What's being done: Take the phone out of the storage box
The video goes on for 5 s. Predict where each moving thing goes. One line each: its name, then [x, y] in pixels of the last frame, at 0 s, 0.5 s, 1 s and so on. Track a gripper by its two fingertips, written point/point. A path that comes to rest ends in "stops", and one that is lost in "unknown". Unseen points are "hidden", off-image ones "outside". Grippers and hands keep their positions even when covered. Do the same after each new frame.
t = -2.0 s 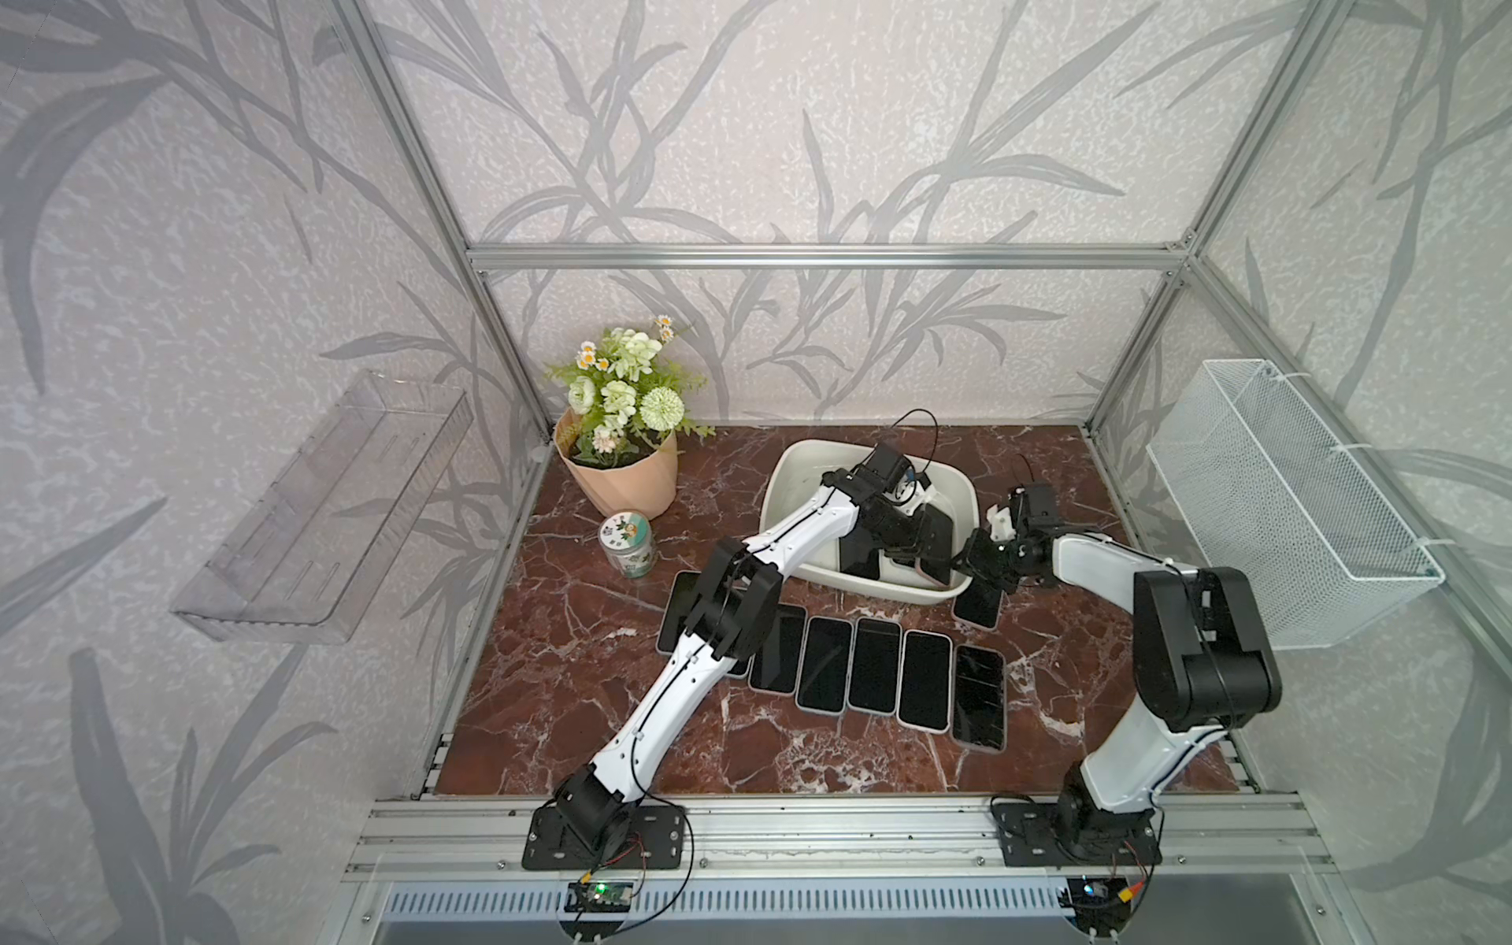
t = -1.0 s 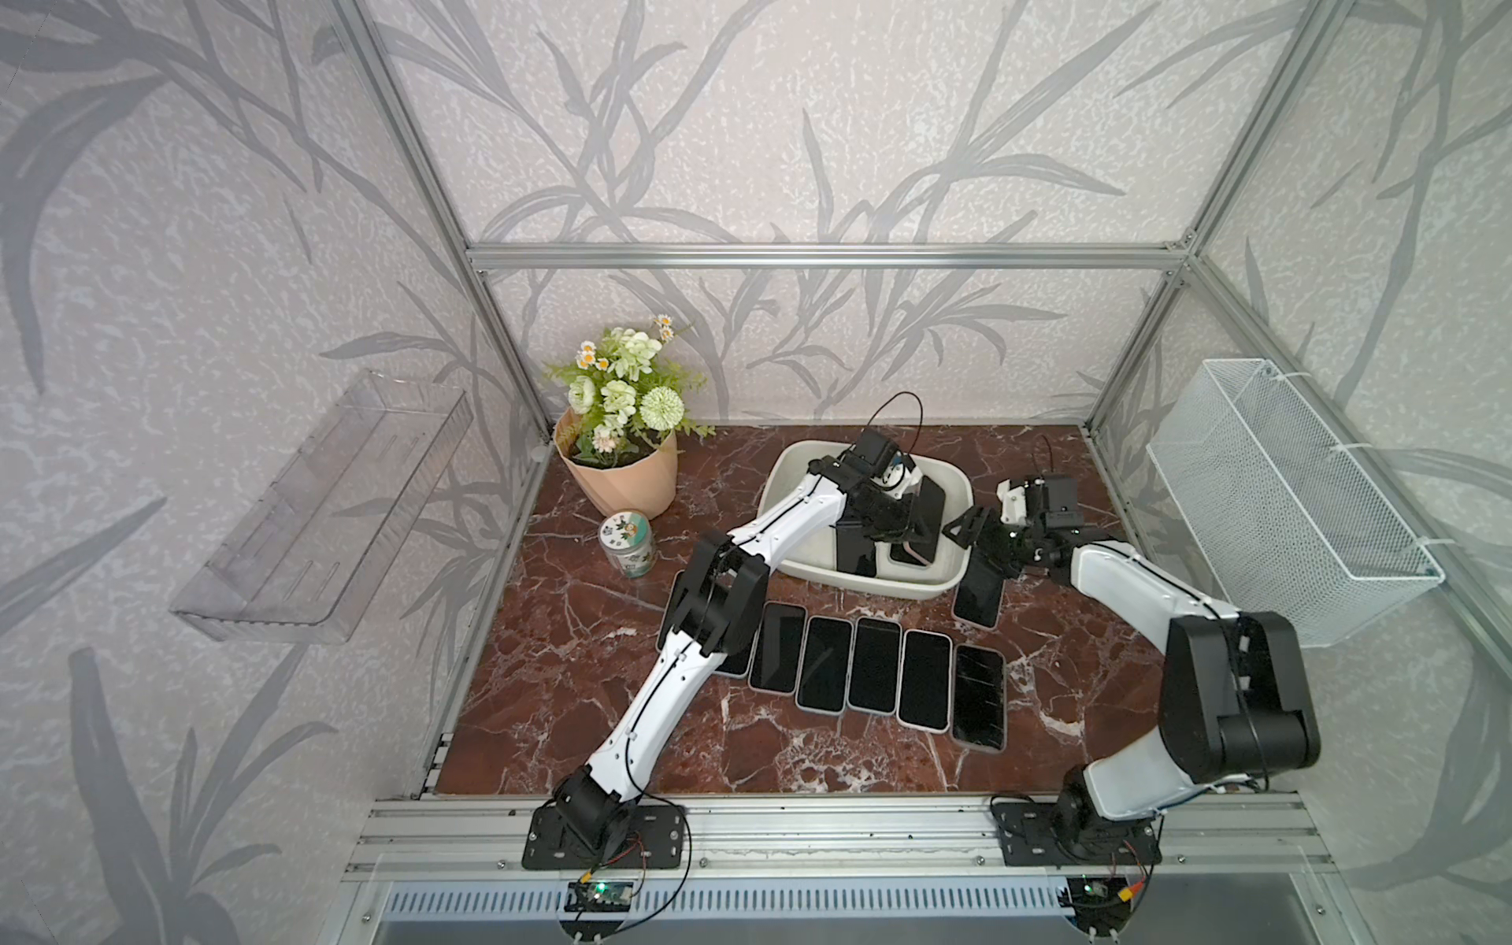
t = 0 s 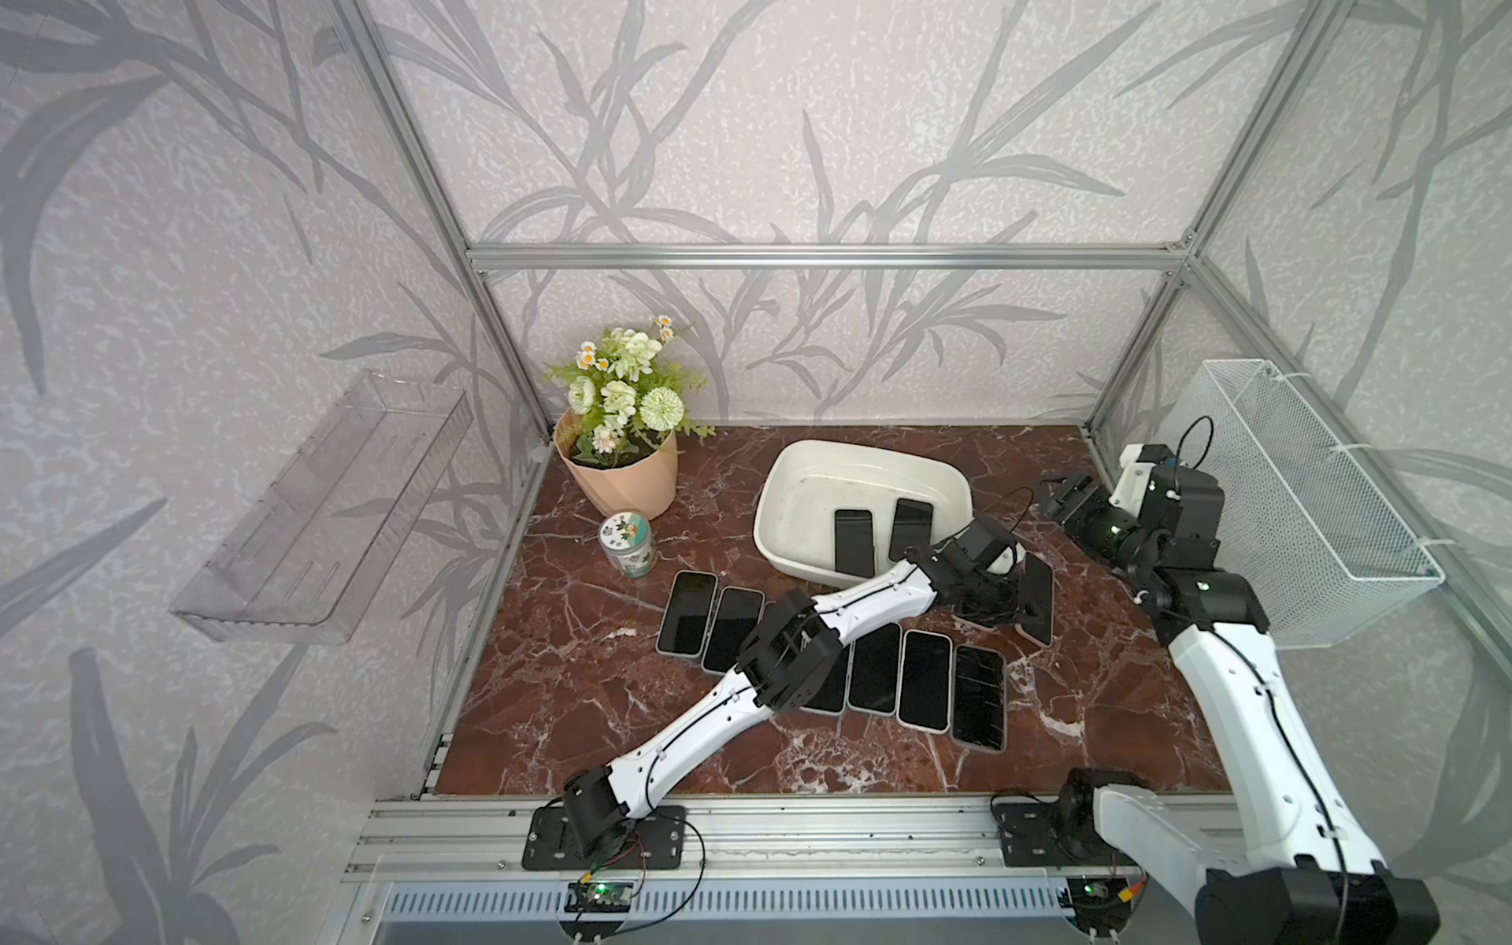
white storage box: [862, 517] [849, 512] [815, 506] stops
black smartphone: [853, 541] [843, 536] [796, 524] [796, 524] [796, 524] [794, 524] [791, 524] [785, 518] [769, 495] [688, 567] [641, 598]
black smartphone: [910, 532] [899, 528] [858, 527] stops
robot's left gripper: [1037, 617]/[1042, 617] [1011, 598]/[1057, 591] [924, 526]/[973, 522] [818, 507]/[869, 506] [780, 502]/[829, 512] [773, 517]/[820, 529] [783, 520]/[819, 528] [777, 501]/[815, 508] [761, 475]/[803, 483] [676, 543]/[723, 555] [625, 583]/[672, 590]
robot's right gripper: [1037, 480]/[1062, 505] [1026, 489]/[1052, 515] [977, 493]/[1010, 521] [879, 482]/[918, 497] [849, 497]/[891, 507] [839, 506]/[881, 514] [841, 520]/[883, 528] [833, 488]/[879, 497] [836, 518]/[884, 528] stops

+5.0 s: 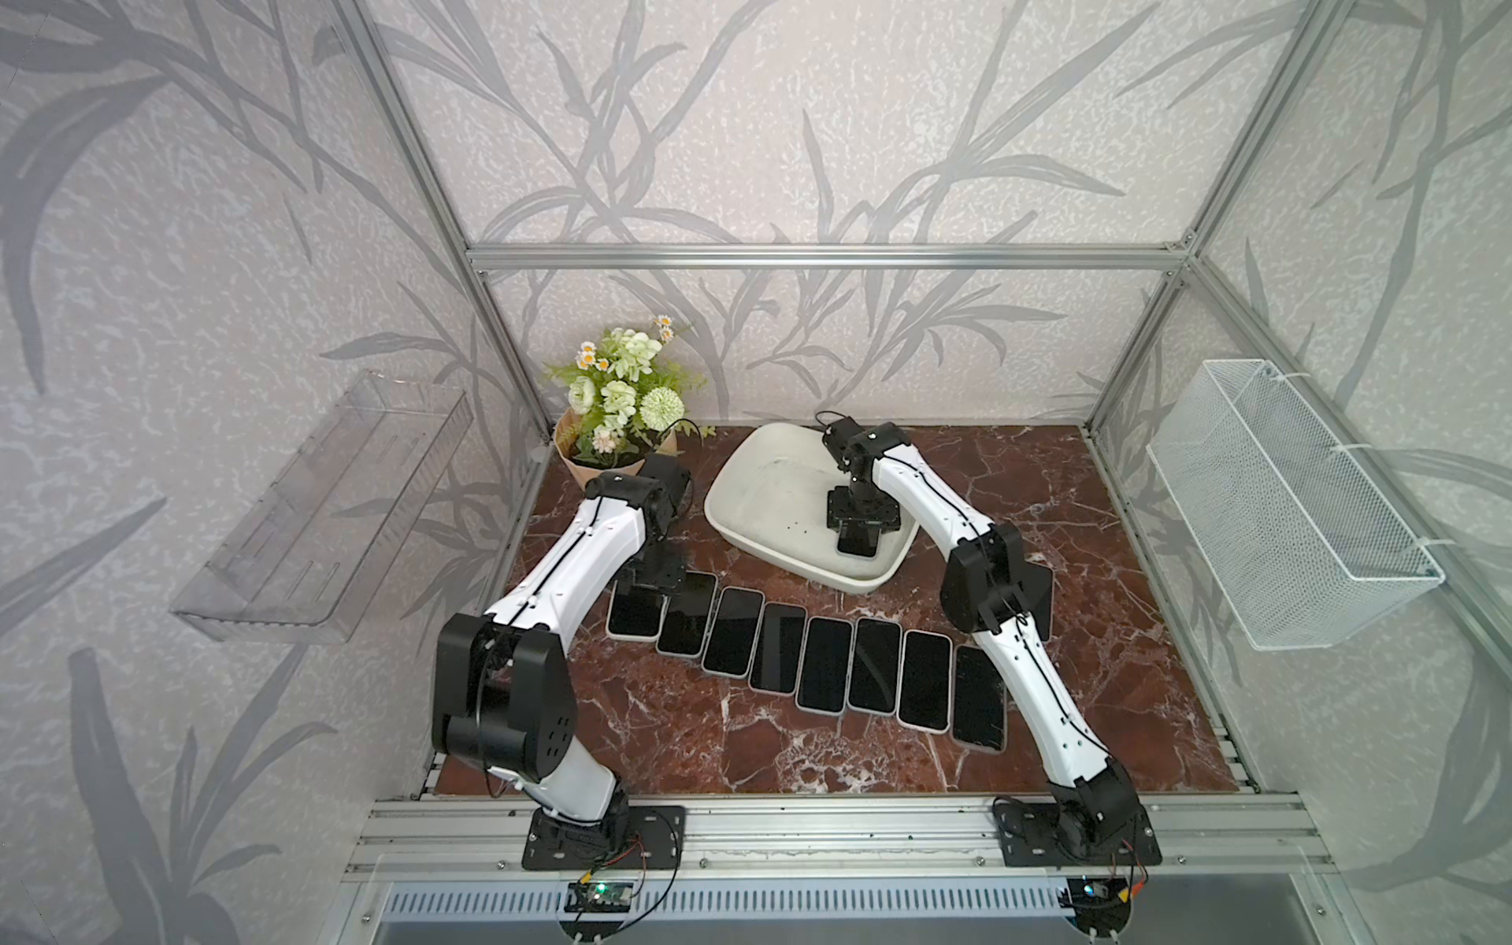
black smartphone: [638, 600] [629, 624] [625, 640] stops
black smartphone: [860, 522] [875, 500] [920, 485] [965, 506] [968, 525] [948, 535] [931, 543] stops
robot's left gripper: [623, 584]/[670, 591] [612, 624]/[656, 634] [608, 632]/[654, 641] [600, 630]/[657, 641] [602, 597]/[663, 598] [630, 579]/[690, 572] [635, 585]/[694, 576] [635, 585]/[693, 575] [630, 574]/[690, 564] [621, 550]/[681, 537] [615, 555]/[675, 546]
robot's right gripper: [840, 528]/[880, 530] [838, 499]/[880, 500] [878, 483]/[924, 486] [977, 506]/[1022, 520] [933, 530]/[975, 541] [915, 537]/[955, 547] [906, 542]/[953, 554] [914, 540]/[962, 554] [942, 519]/[991, 538] [982, 481]/[1033, 501] [1012, 517]/[1066, 528]

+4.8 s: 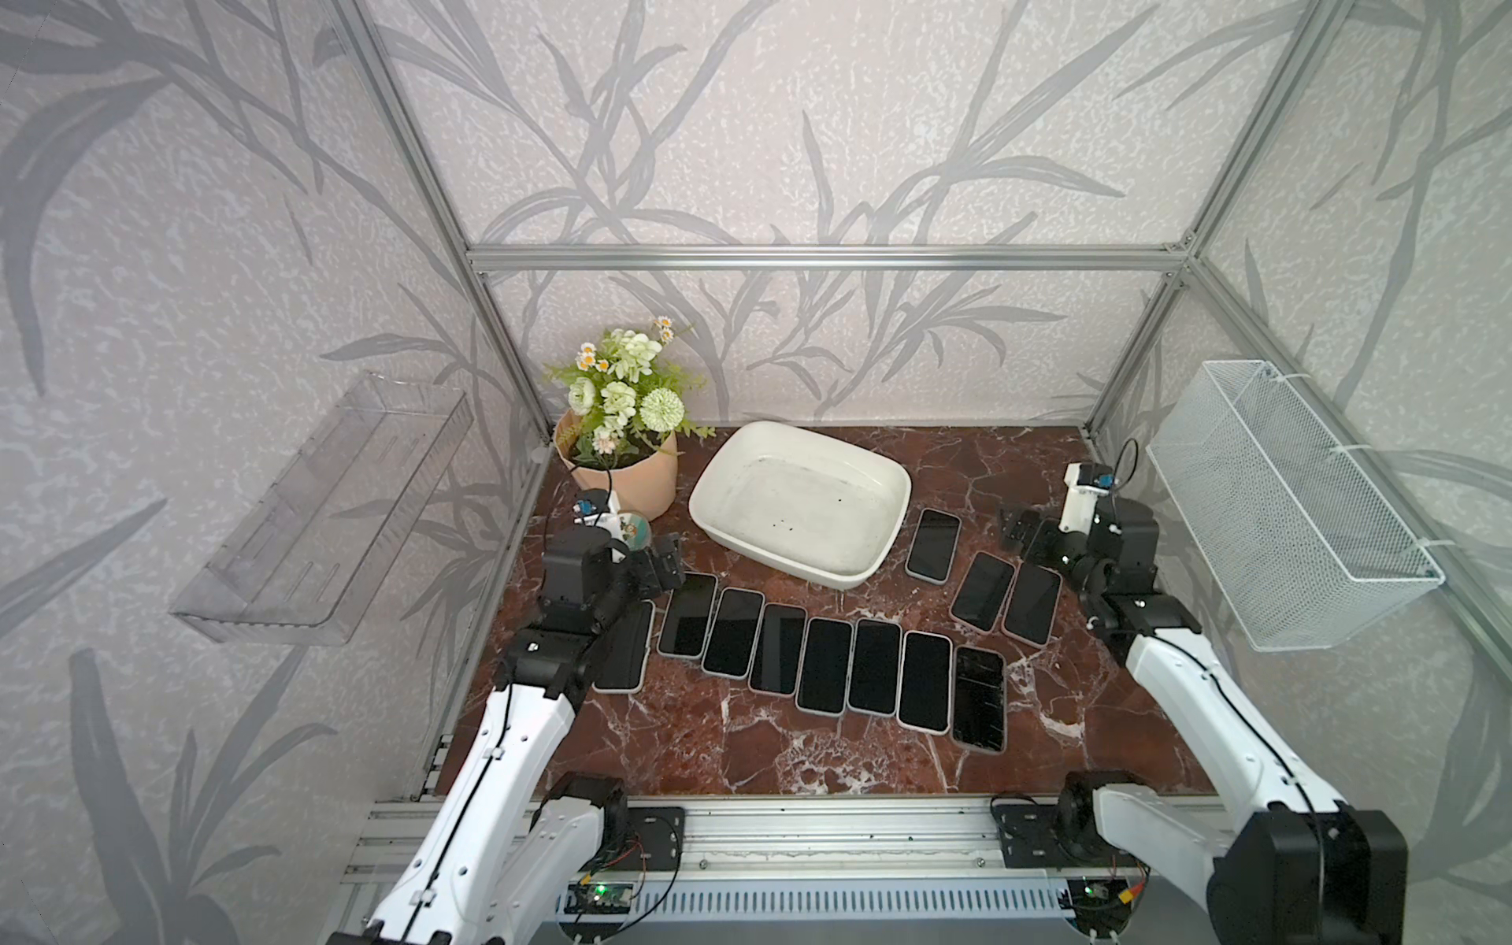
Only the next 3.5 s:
robot's left gripper: [617, 548]/[677, 537] [608, 556]/[671, 552] [588, 583]/[653, 576] [580, 576]/[646, 569] [602, 565]/[662, 562] [609, 551]/[666, 551] stops
robot's right gripper: [1001, 506]/[1053, 518] [1031, 532]/[1089, 548] [1027, 551]/[1085, 565] [1005, 557]/[1059, 564] [1001, 545]/[1055, 550] stops

